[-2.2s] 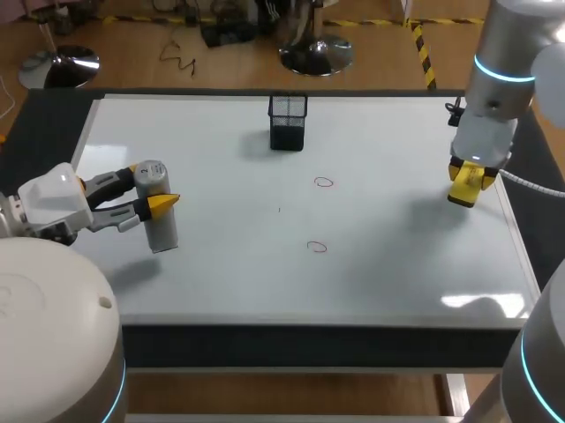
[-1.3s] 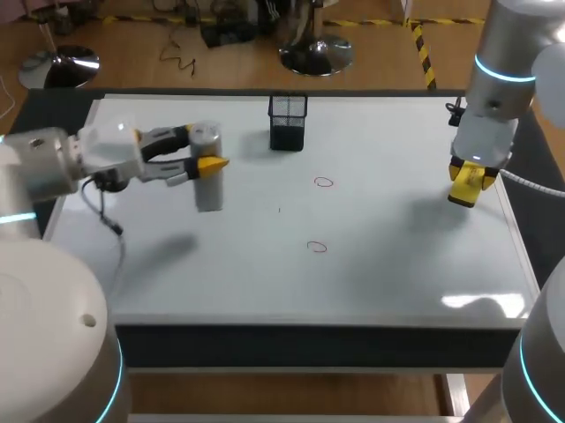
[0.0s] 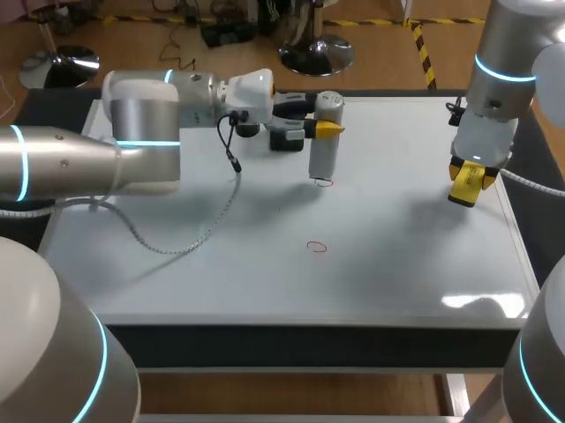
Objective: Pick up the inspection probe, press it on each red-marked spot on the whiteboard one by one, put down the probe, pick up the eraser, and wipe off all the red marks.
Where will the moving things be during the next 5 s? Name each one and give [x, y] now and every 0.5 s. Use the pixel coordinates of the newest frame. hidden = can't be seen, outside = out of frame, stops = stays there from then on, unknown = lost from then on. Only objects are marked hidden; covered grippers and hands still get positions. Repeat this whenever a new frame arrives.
grey inspection probe: [326, 136] [329, 141] [329, 144] [329, 145] [332, 129] [337, 103] [341, 78] [345, 64] [348, 50] [350, 44] [350, 43]
yellow whiteboard eraser: [468, 182] [468, 182] [468, 182] [468, 182] [468, 182] [468, 182] [468, 182] [468, 182] [468, 182] [467, 182] [431, 181]
robot's left gripper: [337, 113] [338, 118] [339, 123] [339, 123] [341, 124] [344, 100] [354, 49] [358, 23] [362, 20] stops
robot's right gripper: [471, 181] [471, 181] [471, 181] [471, 181] [471, 181] [471, 181] [471, 181] [471, 181] [471, 181] [471, 181] [436, 179]

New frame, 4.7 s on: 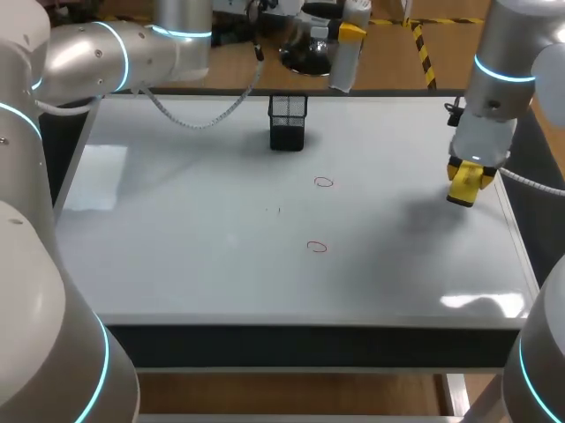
yellow whiteboard eraser: [466, 182] [407, 181] [355, 184] [331, 185] [326, 184] [321, 182] [341, 182] [364, 177] [399, 174] [439, 182] [461, 188]
robot's right gripper: [469, 180] [408, 179] [354, 183] [317, 179] [311, 180] [321, 182] [343, 181] [357, 177] [400, 168] [443, 180] [463, 186]

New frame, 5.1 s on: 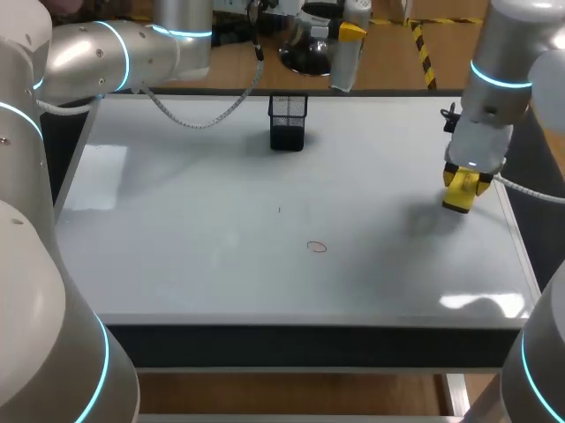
grey inspection probe: [350, 43] [350, 43] [358, 50] [364, 84] [360, 130] [350, 171] [340, 192] [332, 203] [328, 206] [325, 210] [324, 211]
robot's left gripper: [363, 20] [363, 20] [370, 27] [385, 60] [376, 110] [363, 153] [355, 177] [346, 184] [342, 188] [337, 192] [337, 193]

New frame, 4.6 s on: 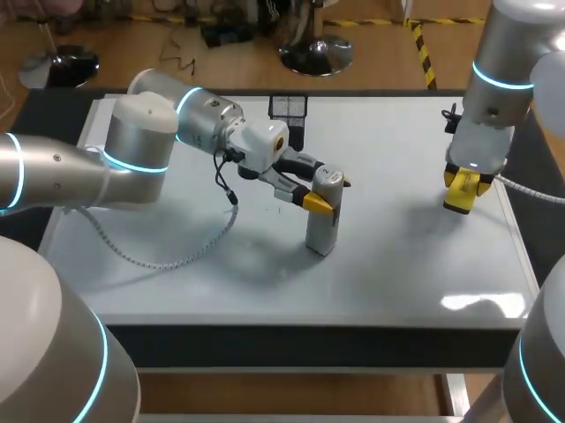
grey inspection probe: [324, 211] [324, 212] [322, 207] [313, 183] [286, 171] [255, 161] [227, 151] [206, 145] [198, 137] stops
yellow whiteboard eraser: [463, 188] [463, 188] [463, 188] [463, 188] [463, 188] [463, 188] [463, 188] [463, 188] [463, 188] [463, 188] [448, 198]
robot's left gripper: [336, 193] [337, 193] [337, 191] [327, 165] [293, 152] [262, 143] [233, 129] [210, 127] [202, 115] stops
robot's right gripper: [465, 187] [465, 187] [465, 187] [465, 187] [465, 187] [465, 187] [465, 187] [465, 187] [465, 187] [465, 187] [456, 194]

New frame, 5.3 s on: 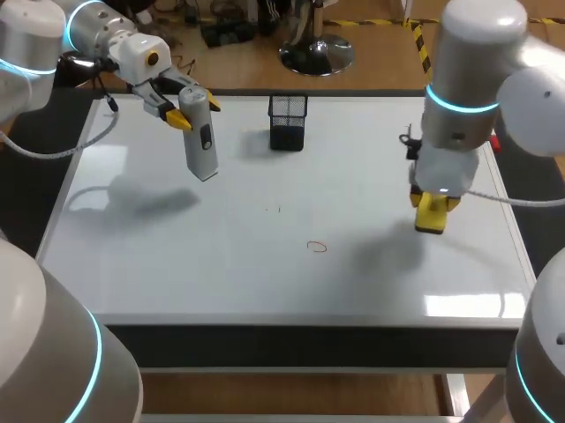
yellow whiteboard eraser: [433, 208] [389, 231] [351, 244] [317, 252] [305, 254] [314, 254] [339, 251] [345, 243] [320, 240] [303, 245] [310, 245]
robot's right gripper: [435, 204] [391, 226] [353, 243] [315, 250] [302, 251] [311, 251] [339, 249] [353, 243] [320, 234] [295, 243] [304, 244]

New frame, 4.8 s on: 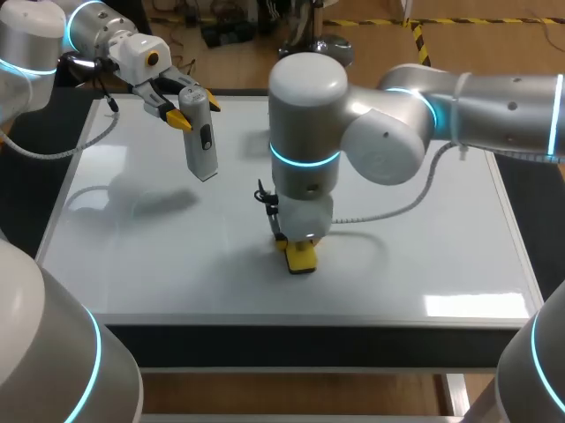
yellow whiteboard eraser: [300, 248] [324, 242] [346, 238] [359, 222] [368, 211] [366, 202] [361, 173] [353, 151] [351, 140] stops
robot's right gripper: [298, 245] [322, 240] [347, 236] [357, 222] [369, 205] [368, 203] [362, 169] [352, 148] [353, 136] stops

